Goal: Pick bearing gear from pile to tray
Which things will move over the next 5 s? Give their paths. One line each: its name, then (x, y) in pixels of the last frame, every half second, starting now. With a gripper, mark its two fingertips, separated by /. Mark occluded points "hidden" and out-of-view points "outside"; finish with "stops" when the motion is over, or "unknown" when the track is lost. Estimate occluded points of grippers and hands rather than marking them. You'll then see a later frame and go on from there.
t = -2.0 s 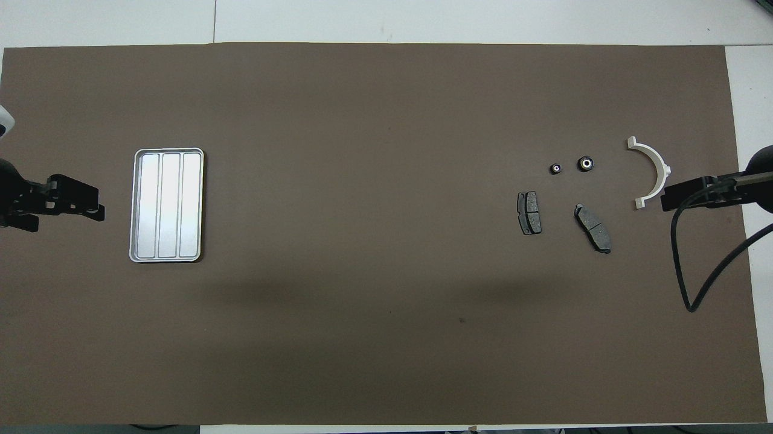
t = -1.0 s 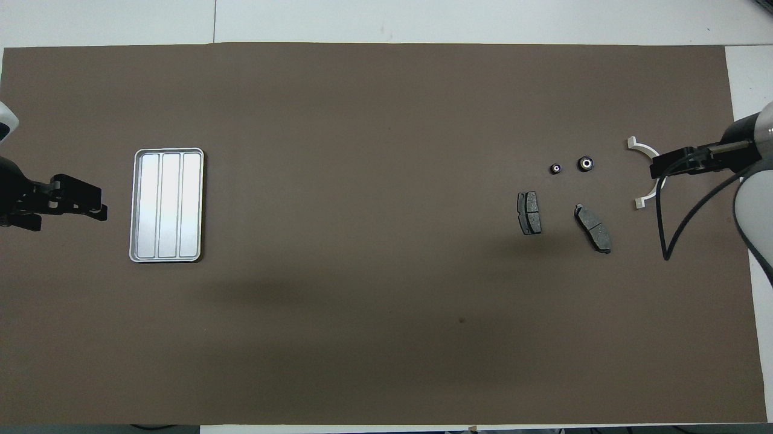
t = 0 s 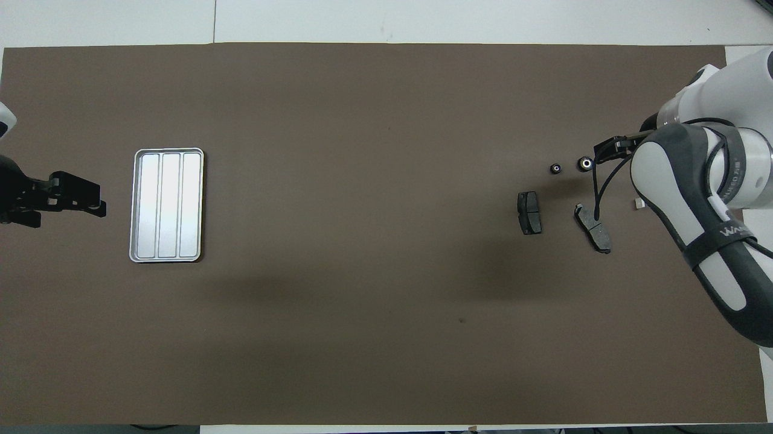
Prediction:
robot's left gripper: (98, 209)/(36, 220) (98, 211)/(36, 222) (108, 206)/(49, 217) (118, 219)/(60, 229) (118, 220)/(60, 230) (113, 222)/(53, 233) (107, 219)/(47, 230) (93, 216)/(30, 227) (96, 213)/(33, 224) (119, 212)/(57, 220) (172, 207)/(114, 218)
robot's right gripper: (646, 151)/(600, 157) (627, 147)/(584, 153) (618, 149)/(577, 155) (614, 151)/(573, 158) (609, 156)/(569, 163) (601, 159)/(577, 163) (601, 152)/(586, 154) (564, 133)/(546, 135) (446, 186)/(427, 185) (389, 225)/(370, 223) (400, 230)/(383, 228)

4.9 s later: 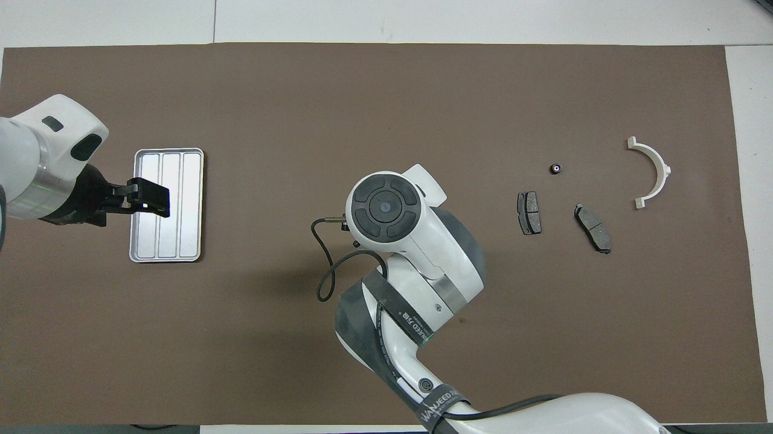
robot's left gripper: (162, 209)/(102, 218) (188, 210)/(132, 222) (189, 211)/(134, 225) (200, 209)/(146, 227) (214, 215)/(162, 233) (223, 213)/(171, 232) (279, 212)/(230, 231) (350, 205)/(306, 228) (419, 219)/(380, 238) (417, 223)/(380, 242) (415, 225)/(382, 243)
robot's right gripper: (395, 229)/(378, 228) (405, 232)/(389, 230) (407, 236)/(392, 235) (407, 238)/(391, 236) (408, 239)/(393, 237) (413, 236)/(387, 233) (454, 194)/(421, 192) (550, 155)/(518, 160) (581, 152)/(551, 160) (578, 157)/(548, 166) (576, 161)/(547, 169)

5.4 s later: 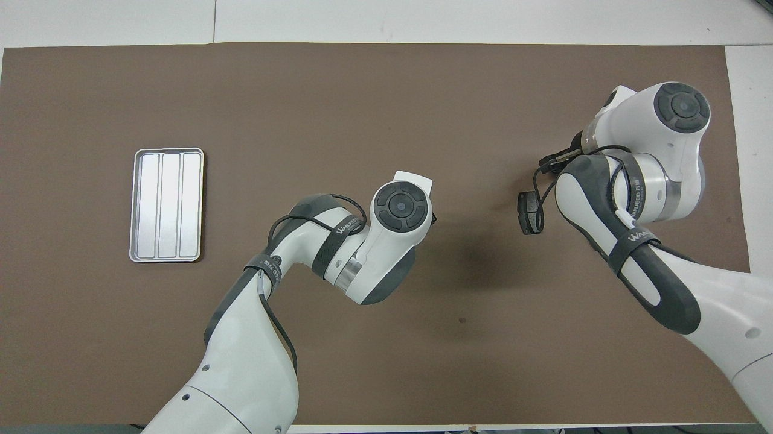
larger black bearing gear: hidden hidden hidden hidden (185, 204) (144, 208) (154, 222) (167, 230) stops
robot's left gripper: (416, 228)/(386, 244) (407, 234)/(394, 241) (387, 222)/(374, 231) (297, 211)/(279, 221) (184, 196)/(165, 202) (149, 204)/(132, 210) (159, 217)/(143, 222) (171, 226)/(155, 230) (173, 227)/(158, 231) (175, 227)/(160, 231) (180, 225)/(154, 232)
robot's right gripper: (576, 158)/(548, 167) (572, 161)/(547, 168) (571, 163)/(546, 170) (570, 165)/(545, 172) (561, 165)/(547, 169) (547, 150)/(536, 153) (438, 190)/(426, 188) (403, 221)/(392, 219) (408, 224)/(397, 221) (411, 225)/(400, 222) (415, 223)/(405, 221)

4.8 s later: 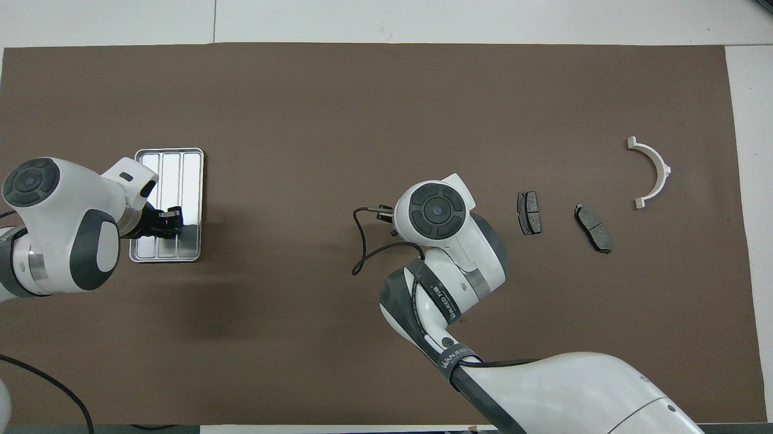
robot's left gripper: (176, 227)/(160, 231) (179, 221)/(149, 229) (195, 202)/(162, 213) (277, 191)/(235, 211) (398, 203)/(359, 226) (429, 215)/(393, 235) (426, 212)/(392, 230) (421, 214)/(395, 229) (412, 218)/(402, 224) (388, 206)/(379, 212) (293, 179)/(283, 186)
robot's right gripper: (416, 222)/(405, 220) (417, 225)/(405, 222) (437, 198)/(398, 187) (518, 142)/(469, 146) (654, 134)/(597, 147) (716, 182)/(651, 189) (712, 192)/(648, 199) (713, 190)/(649, 197) (719, 186)/(654, 193) (731, 187)/(666, 191) (731, 187)/(665, 191)

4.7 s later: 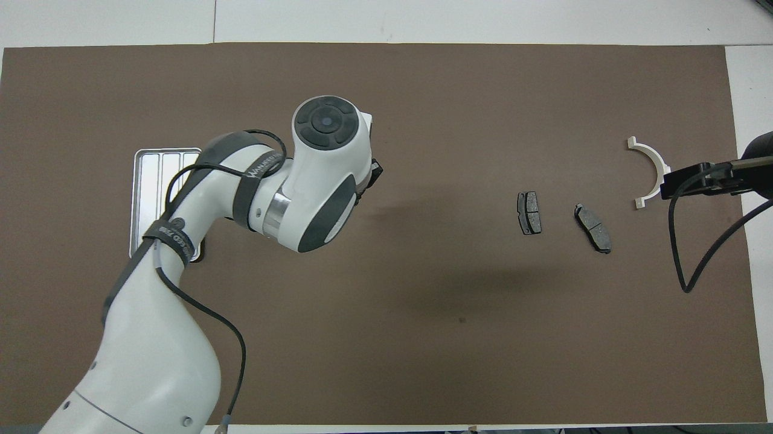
smaller black bearing gear: hidden (198, 182) (162, 181) (160, 182) (165, 184) stops
robot's left gripper: (354, 193)/(345, 200) (232, 175)/(221, 181) (161, 175)/(150, 179) (158, 172)/(147, 177) (167, 177)/(157, 181) (171, 178)/(161, 183) (180, 173)/(152, 186) (161, 161)/(117, 180) (114, 192)/(58, 215) (97, 237)/(33, 256) (112, 219)/(50, 235)

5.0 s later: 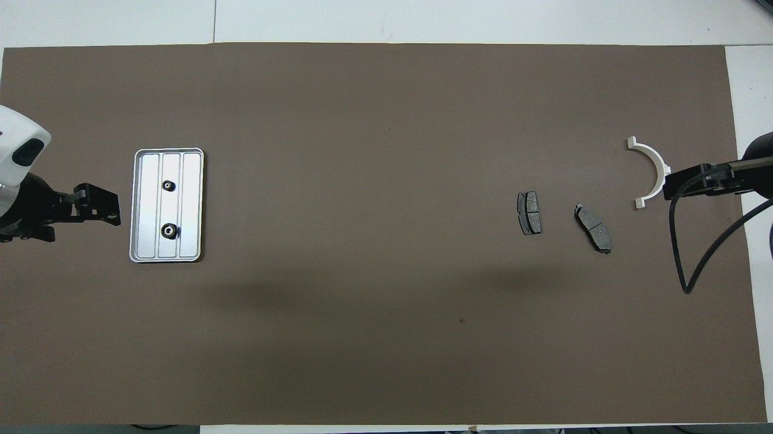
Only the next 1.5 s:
robot's left gripper: (112, 218)/(50, 234) (113, 188)/(52, 200) stops

